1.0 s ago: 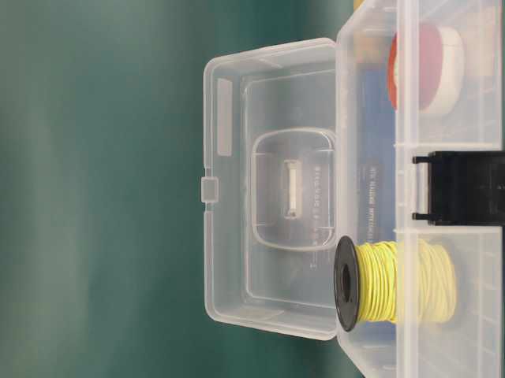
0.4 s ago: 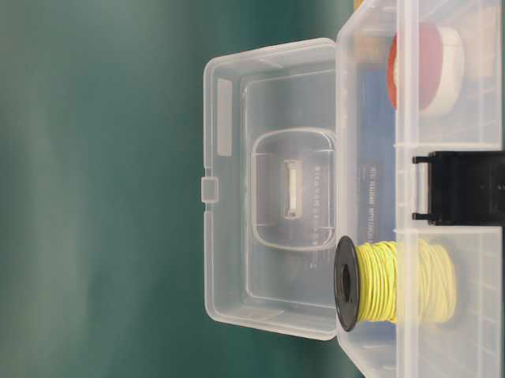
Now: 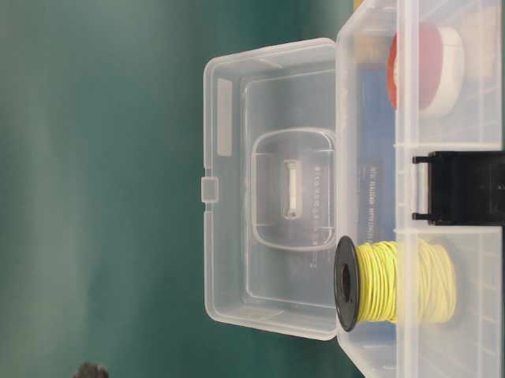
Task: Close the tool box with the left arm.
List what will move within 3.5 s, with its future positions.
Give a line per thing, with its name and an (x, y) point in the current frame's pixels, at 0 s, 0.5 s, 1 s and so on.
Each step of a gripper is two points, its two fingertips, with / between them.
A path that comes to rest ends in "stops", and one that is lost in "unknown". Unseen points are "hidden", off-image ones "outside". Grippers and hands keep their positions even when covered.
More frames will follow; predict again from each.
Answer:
clear plastic toolbox lid: (271, 189) (271, 189) (271, 189) (269, 189) (252, 188) (258, 188) (291, 187) (330, 187)
black robot gripper: outside (170, 250)/(166, 246) (217, 237)/(213, 233) (221, 231)/(217, 227) (182, 233)/(177, 227) (214, 273)/(210, 261) outside outside

